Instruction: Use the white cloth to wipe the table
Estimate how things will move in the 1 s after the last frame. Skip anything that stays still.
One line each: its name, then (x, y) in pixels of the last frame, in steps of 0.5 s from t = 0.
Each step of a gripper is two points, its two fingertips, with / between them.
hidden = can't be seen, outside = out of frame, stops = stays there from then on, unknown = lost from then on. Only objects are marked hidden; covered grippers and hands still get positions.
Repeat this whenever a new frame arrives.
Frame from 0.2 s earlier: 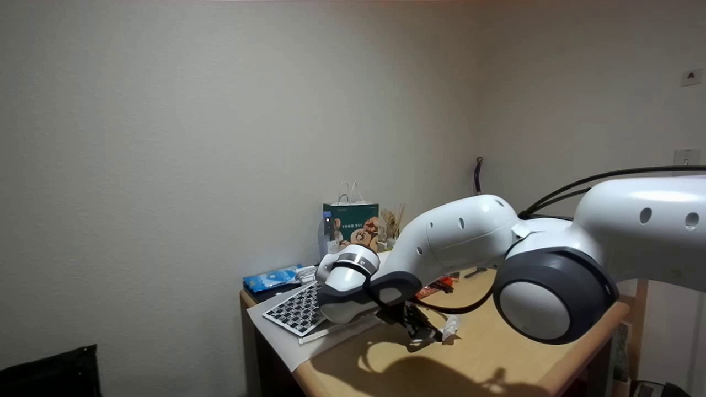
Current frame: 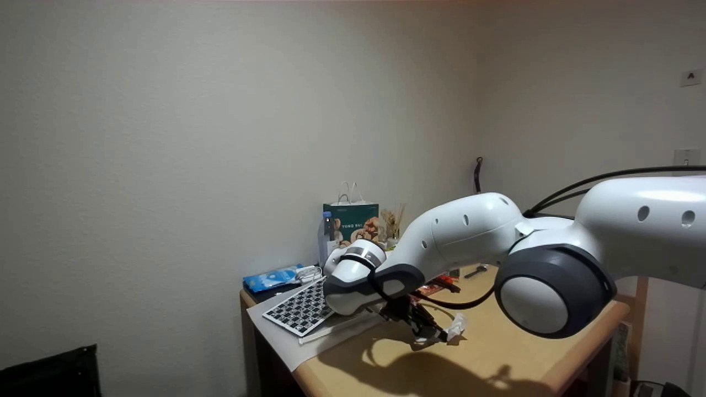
white cloth: (446, 332) (439, 334) (424, 340)
gripper: (448, 337)/(448, 338) (426, 326)/(425, 336) (381, 292)/(374, 318)

